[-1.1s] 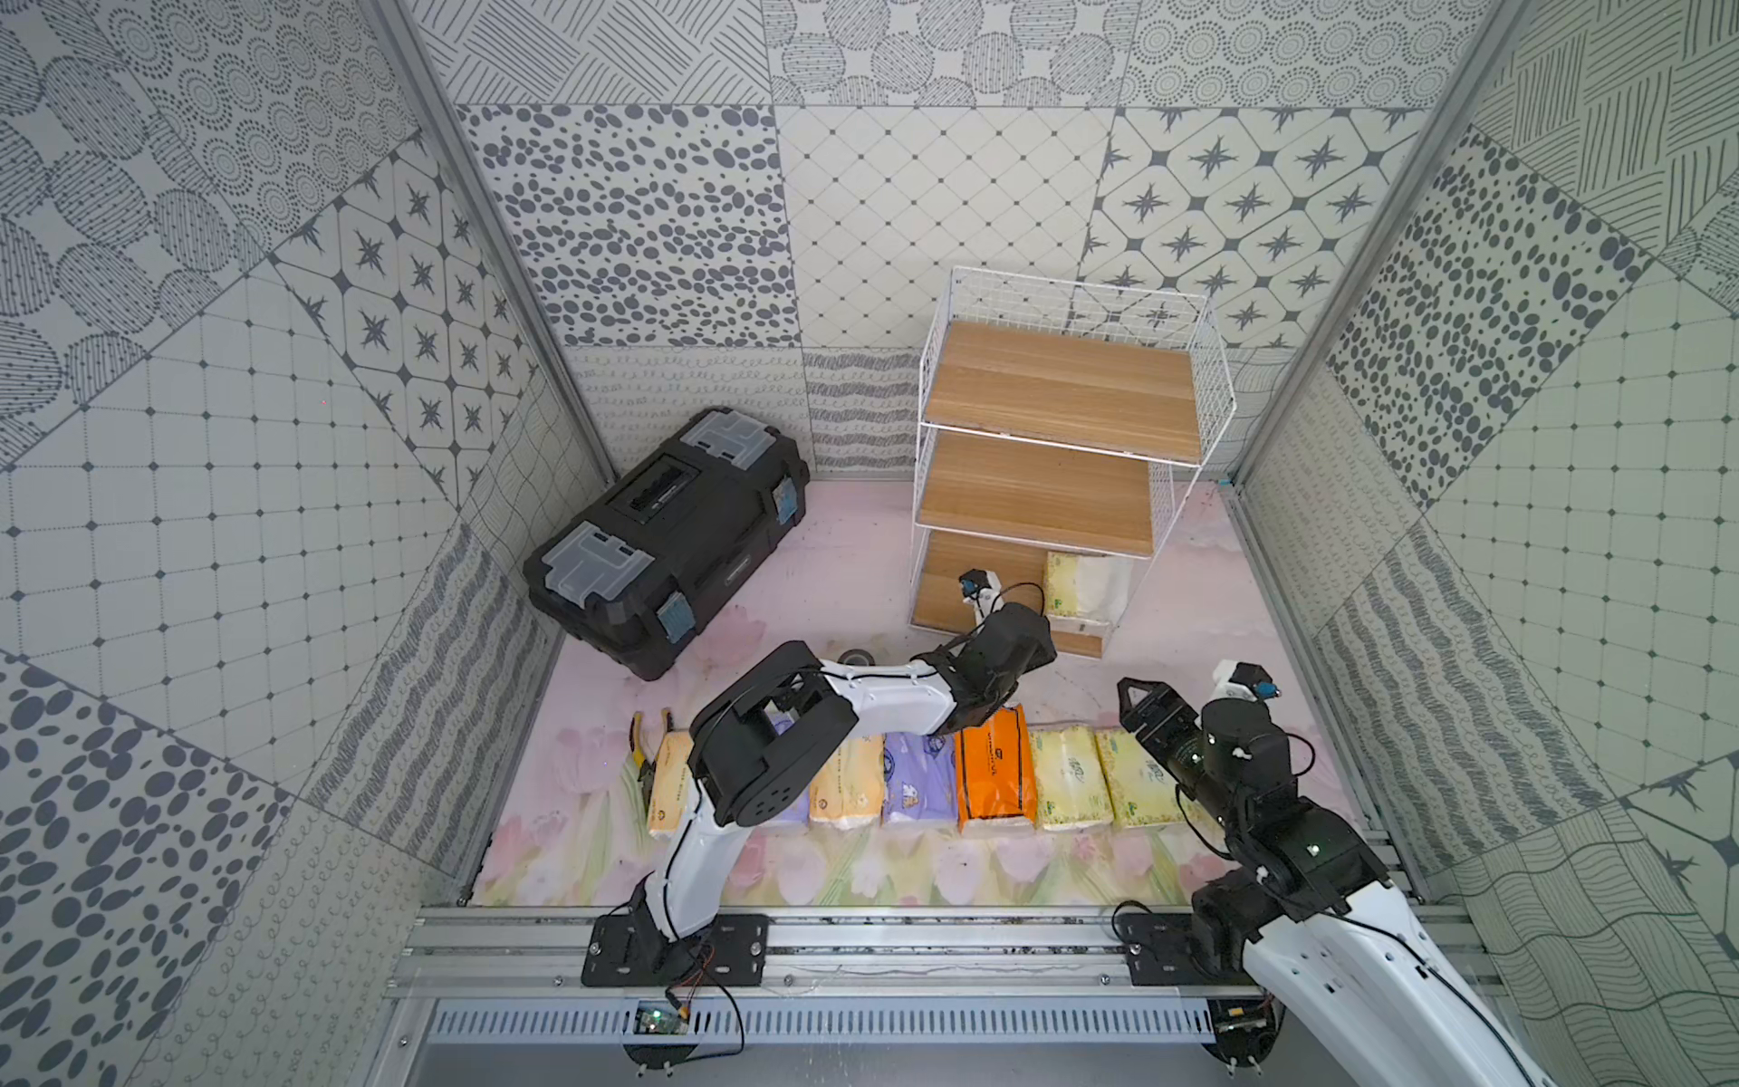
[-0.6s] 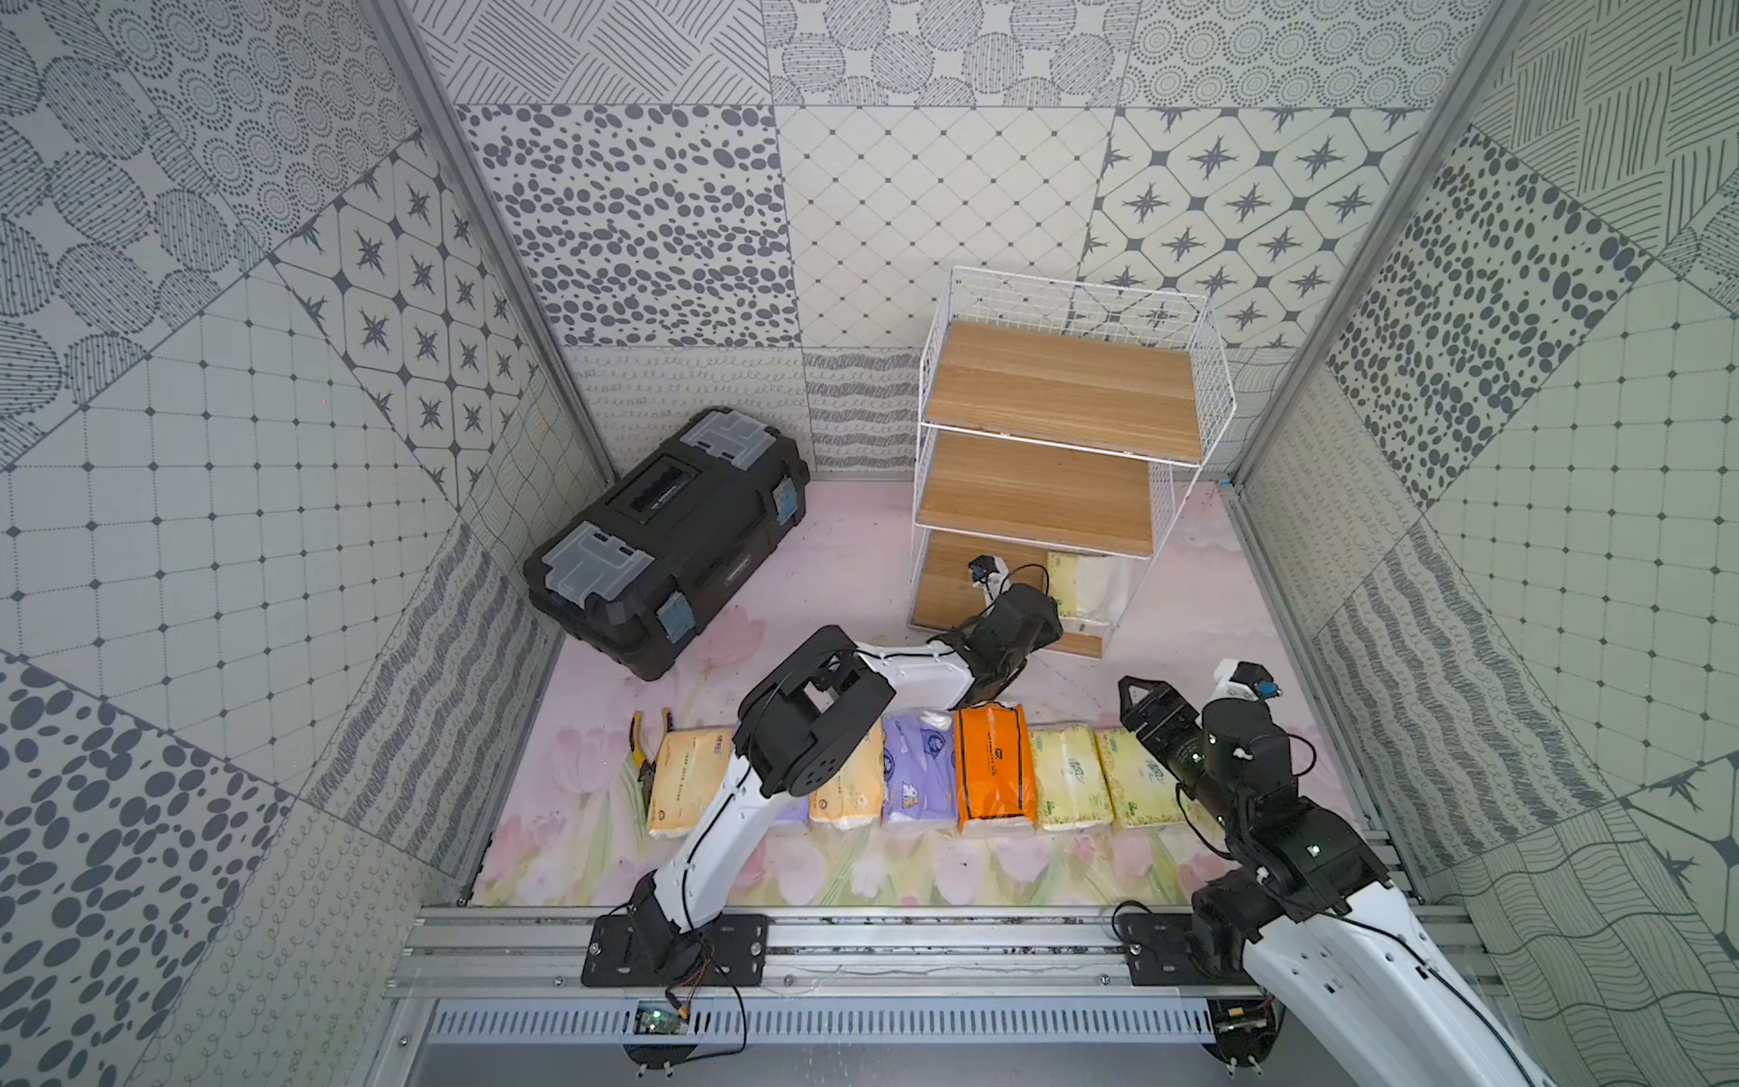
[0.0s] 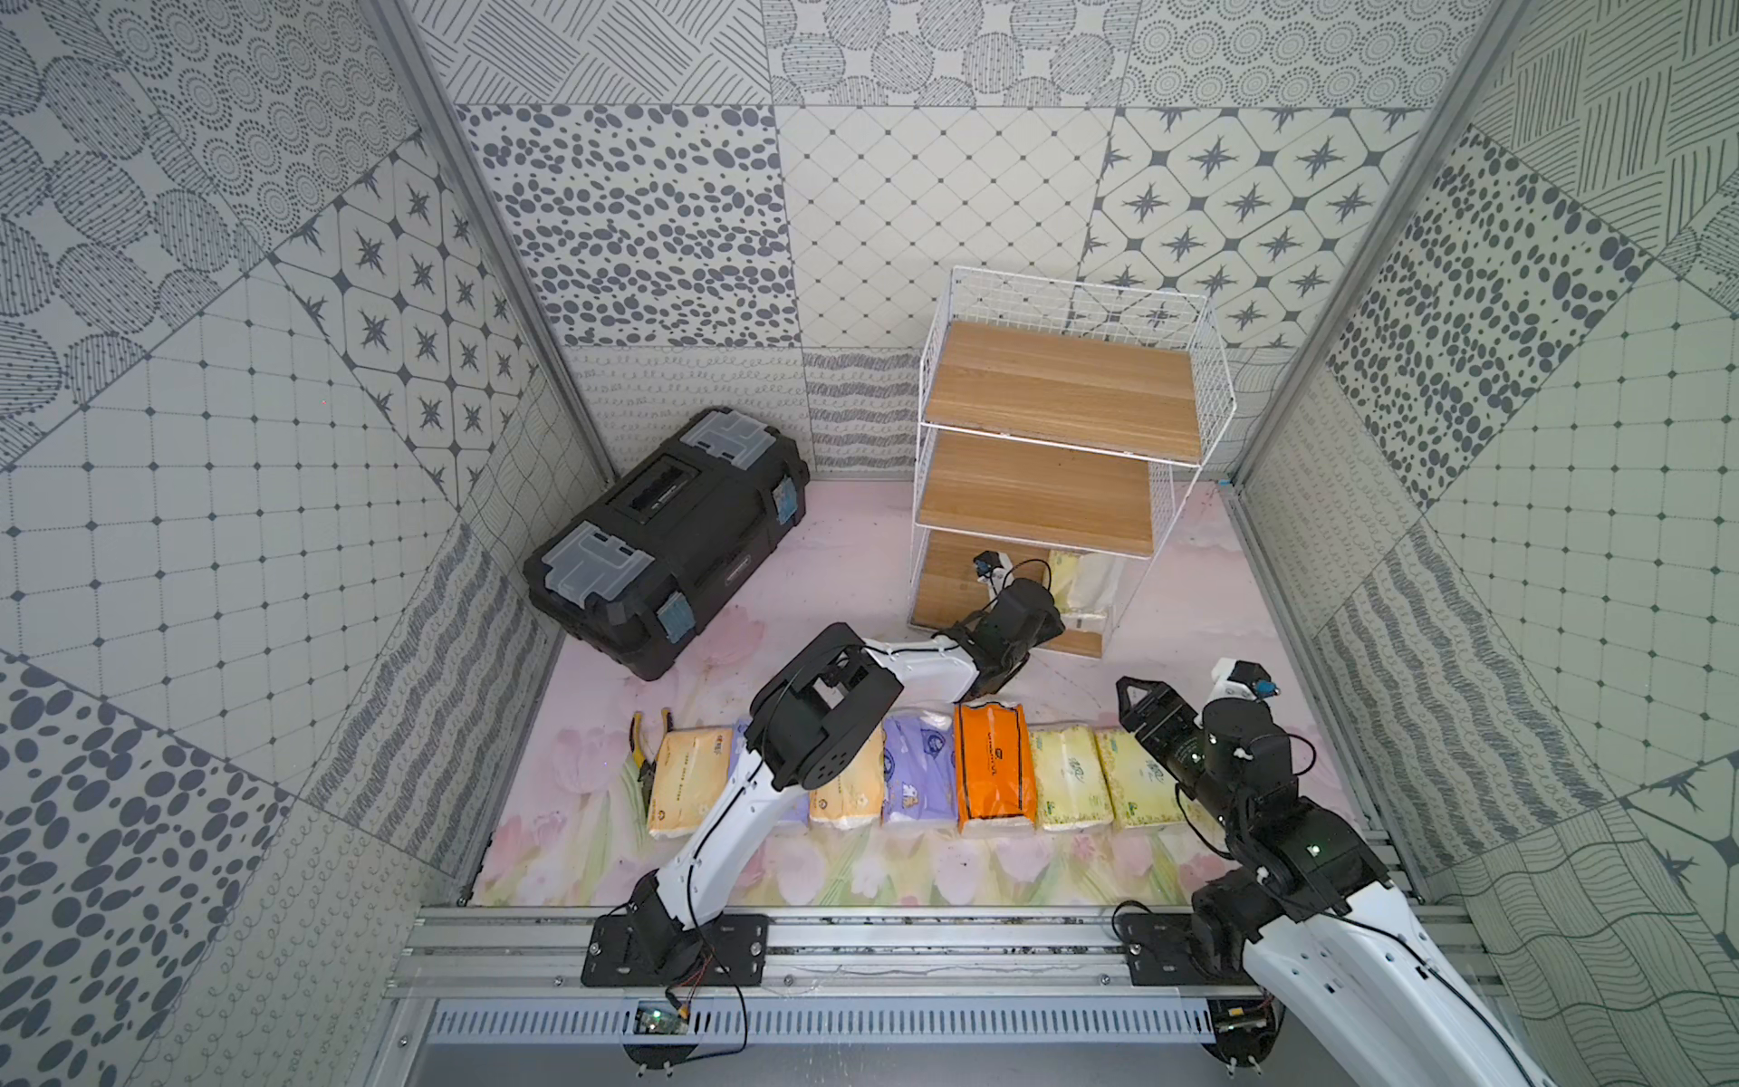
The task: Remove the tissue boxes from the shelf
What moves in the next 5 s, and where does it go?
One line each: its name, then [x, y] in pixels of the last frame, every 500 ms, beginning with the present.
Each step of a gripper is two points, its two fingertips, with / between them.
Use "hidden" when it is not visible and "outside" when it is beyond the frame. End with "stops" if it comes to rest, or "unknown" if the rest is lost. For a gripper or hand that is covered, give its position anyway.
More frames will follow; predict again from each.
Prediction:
pale yellow and white tissue pack: [1087, 582] [1064, 598] [1041, 613] [1034, 614] [1038, 614] [1036, 625] [994, 670] [886, 667] [793, 630] [783, 643] [790, 656]
robot's left gripper: [1055, 596]/[1056, 596] [1031, 604]/[1031, 604] [1007, 623]/[1007, 623] [1006, 629]/[1006, 629] [1006, 631]/[1006, 631] [987, 650]/[1004, 623] [894, 648]/[917, 624] [769, 632]/[795, 606] [718, 660]/[747, 634] [701, 681]/[732, 653] [689, 693]/[718, 663]
robot's right gripper: [1121, 681]/[1155, 715] [1093, 680]/[1126, 719] [1072, 653]/[1088, 694] [1054, 637]/[1064, 678] [1047, 629]/[1050, 652] [1058, 632]/[1060, 647] [1016, 693]/[1023, 705] [904, 666]/[915, 674] [812, 629]/[824, 640] [793, 644]/[808, 656] [790, 646]/[825, 668]

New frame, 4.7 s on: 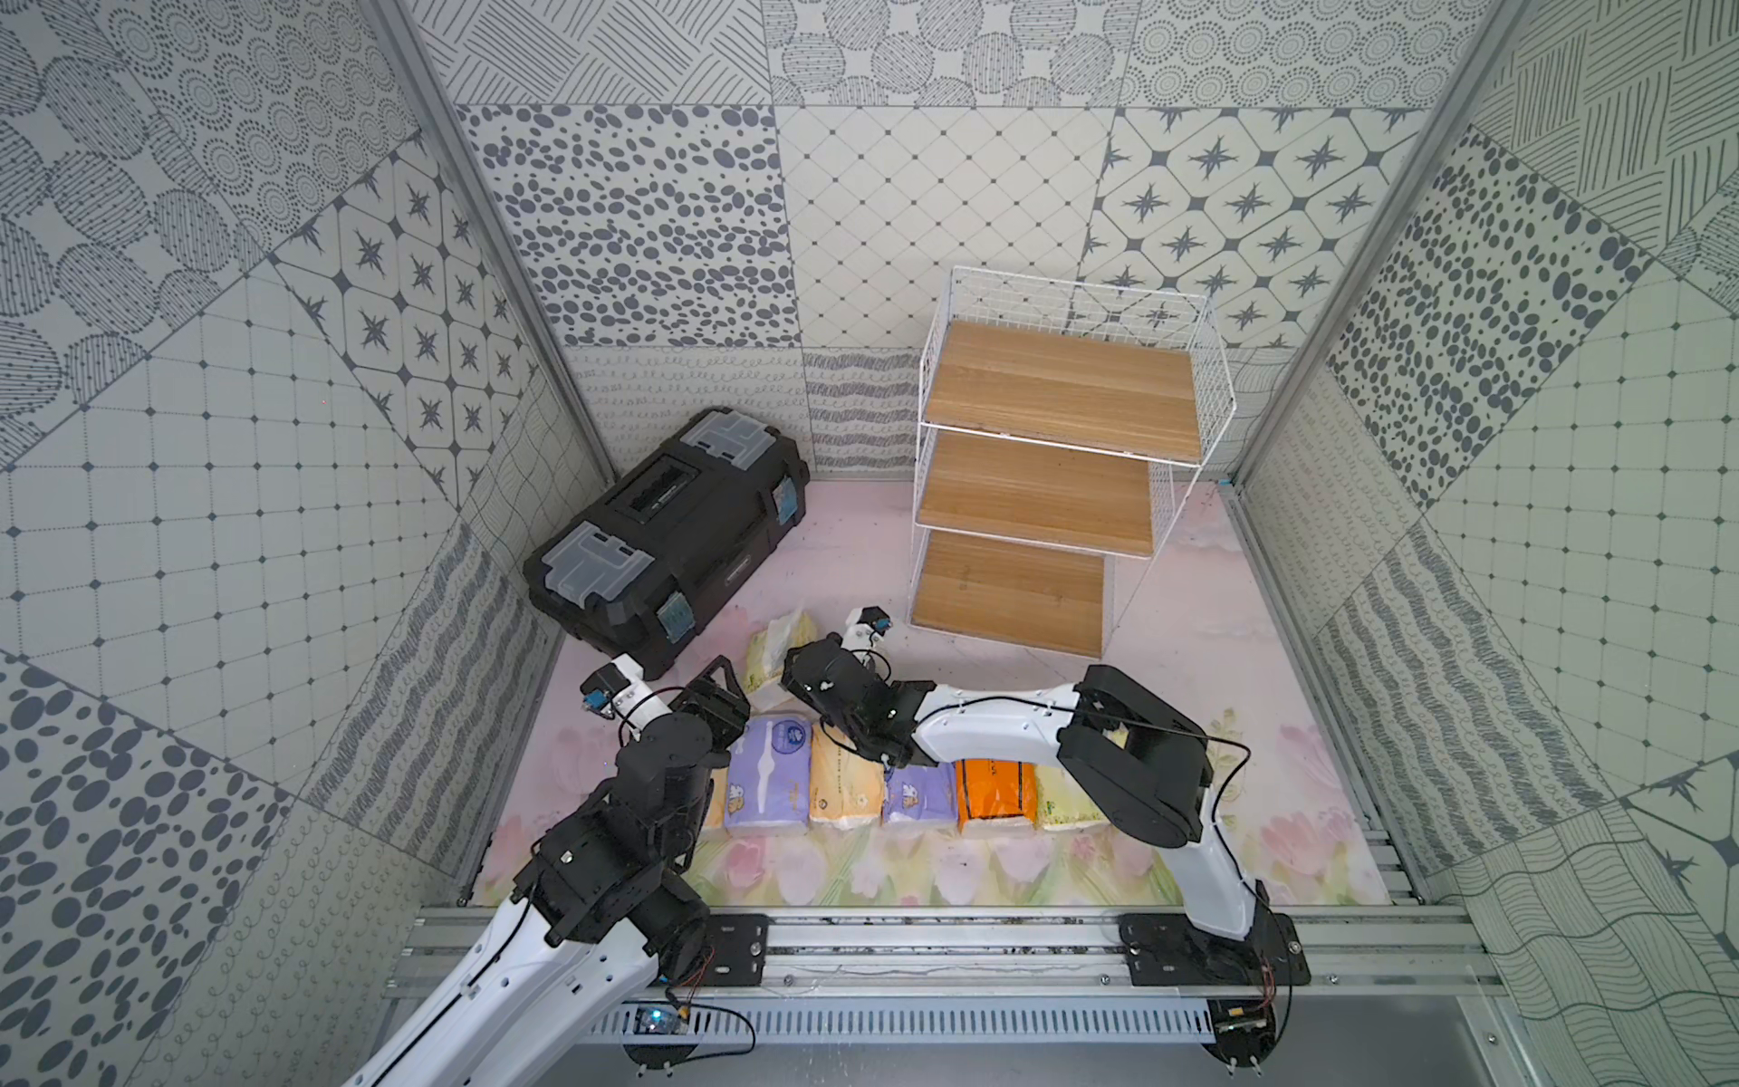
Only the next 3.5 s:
robot's left gripper: [695, 688]/[726, 659] [685, 699]/[713, 668] [668, 698]/[702, 662] [646, 679]/[697, 639] [658, 651]/[720, 628] [673, 664]/[733, 648] [700, 650]/[759, 642] [708, 628]/[770, 623]
robot's right gripper: [788, 649]/[808, 664] [819, 651]/[861, 671] [935, 643]/[982, 656] [1159, 614]/[1212, 651] [1147, 624]/[1209, 643] [1122, 618]/[1184, 625] stops

